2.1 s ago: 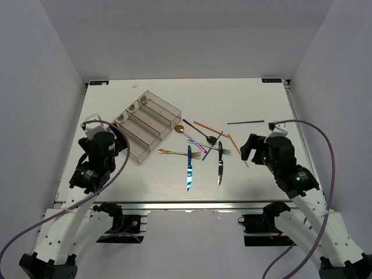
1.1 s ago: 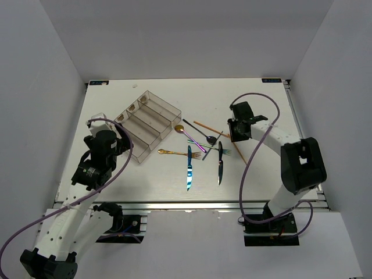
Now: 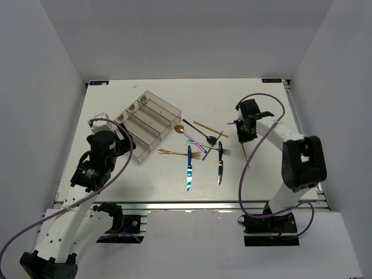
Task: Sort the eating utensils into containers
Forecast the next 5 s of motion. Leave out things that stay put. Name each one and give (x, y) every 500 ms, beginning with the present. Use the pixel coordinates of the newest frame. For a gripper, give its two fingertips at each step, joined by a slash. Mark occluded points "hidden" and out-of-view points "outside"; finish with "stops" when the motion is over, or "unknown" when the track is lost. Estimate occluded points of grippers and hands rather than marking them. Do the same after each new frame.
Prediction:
orange chopstick: (244, 150) (209, 138) (183, 152) (166, 148) (134, 134) (128, 140) (133, 140) stops
orange chopstick: (211, 129) (211, 129) (211, 129) hidden (211, 129) (211, 129) (211, 129) (211, 129) (212, 129) (211, 124) (190, 118)
robot's left gripper: (111, 142)/(131, 136) (160, 129)/(169, 129) (167, 131)/(174, 132) (170, 130)/(170, 130) (119, 121)/(119, 121) (113, 132)/(117, 128) (107, 127)/(121, 114) (118, 138)/(134, 130) (120, 140)/(136, 134) (125, 138)/(140, 131) (149, 121)/(155, 119)
robot's right gripper: (241, 142)/(241, 142) (203, 135)/(203, 135) (176, 142)/(176, 142) (167, 143)/(170, 140) (193, 135)/(205, 131) (201, 138)/(213, 134) (202, 128)/(215, 123) (207, 129)/(212, 125) (208, 127)/(210, 126) (212, 120)/(212, 120) (177, 130)/(177, 130)

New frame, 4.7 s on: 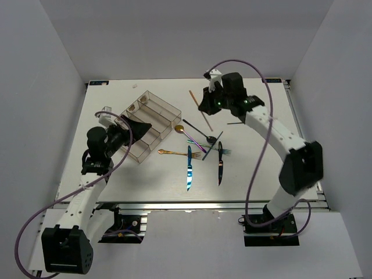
orange chopstick: (201, 111) (179, 125) (157, 139) (132, 141) stops
robot's left gripper: (141, 130)/(150, 124) (150, 122)/(155, 121) (151, 121)/(151, 121) (117, 127)/(117, 127) (110, 135)/(118, 127) (102, 131)/(116, 118) (91, 141)/(108, 129) (95, 147)/(113, 136) (99, 146)/(117, 136) stops
robot's right gripper: (199, 109)/(199, 109) (166, 139)/(166, 139) (154, 138)/(159, 134) (187, 132)/(198, 129) (191, 136)/(202, 132) (193, 136)/(205, 132) (218, 125)/(235, 126) (234, 117)/(245, 122) (259, 113)/(265, 121) (260, 120)/(263, 125) (265, 123)/(265, 123)

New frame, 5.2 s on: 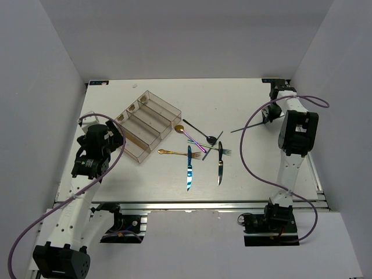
dark blue-grey chopstick: (249, 127) (230, 129) (208, 132) (187, 141) (182, 144) (160, 143) (123, 139) (125, 142) stops
robot's left gripper: (99, 145)/(118, 135) (106, 141)/(124, 133) (148, 131)/(160, 131) (177, 133)/(187, 136) (183, 130)/(183, 130) (166, 125)/(166, 125) (111, 129)/(111, 129) (111, 135)/(119, 123) (104, 130)/(119, 118) (104, 144)/(121, 134) (107, 143)/(124, 134)
robot's right gripper: (265, 123)/(265, 123) (265, 126)/(265, 126) (242, 98)/(242, 98) (186, 114)/(186, 114) (178, 120)/(178, 120) (179, 117)/(189, 117) (194, 121)/(206, 121) (197, 124)/(211, 124) (197, 129)/(208, 124) (204, 137)/(216, 136) (197, 129)/(202, 128)

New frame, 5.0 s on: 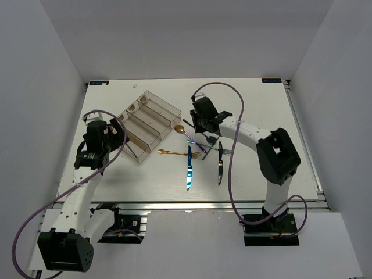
black spoon: (200, 132) (200, 132) (201, 129) (198, 123) (176, 137) (165, 148) (141, 126) (138, 127) (139, 131) stops
robot's left gripper: (107, 143)/(124, 134) (107, 143)/(124, 134) (107, 143)/(125, 134) (134, 133)/(147, 126) (160, 128)/(168, 125) (162, 123)/(162, 123) (127, 107)/(127, 107) (125, 112)/(127, 110) (115, 115)/(128, 102) (102, 120)/(118, 108) (104, 144)/(121, 134)
robot's right gripper: (196, 128)/(201, 126) (198, 130)/(204, 127) (203, 131)/(203, 131) (201, 124)/(201, 124) (173, 140)/(173, 140) (163, 149)/(167, 146) (186, 141)/(202, 132) (195, 145)/(212, 136) (197, 144)/(213, 137) (204, 145)/(221, 143) (204, 150)/(214, 149)

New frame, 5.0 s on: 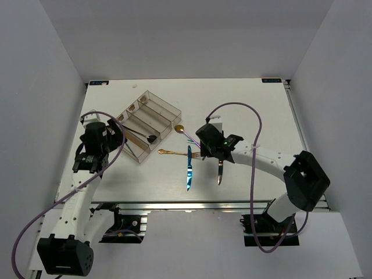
iridescent gold-purple spoon: (190, 138) (190, 138) (190, 138) (190, 138) (189, 133) (165, 117) (142, 113) (137, 123) (137, 131) stops
robot's right gripper: (204, 150)/(214, 149) (184, 139)/(190, 136) (183, 135)/(188, 130) (188, 136)/(189, 135) (189, 130)/(189, 130) (162, 115)/(162, 115) (138, 109)/(138, 109) (135, 122)/(135, 122) (135, 121)/(140, 115) (165, 112)/(183, 108) (205, 143)/(218, 142)

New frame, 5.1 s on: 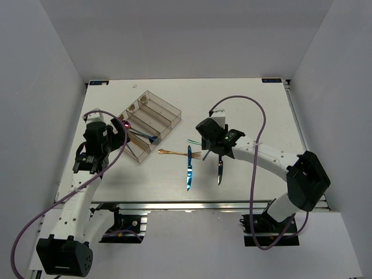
black knife: (220, 163) (220, 163) (220, 163) (220, 163) (220, 162) (221, 163) (205, 143) (170, 109) (153, 103) (148, 111) (152, 116)
robot's right gripper: (207, 143)/(219, 143) (223, 150)/(231, 151) (220, 154)/(226, 155) (218, 154)/(225, 154) (220, 152)/(222, 152) (220, 152)/(223, 152) (207, 135)/(209, 135) (162, 97)/(164, 97) (150, 90)/(151, 90) (140, 105)/(142, 104) (144, 110)/(147, 107)

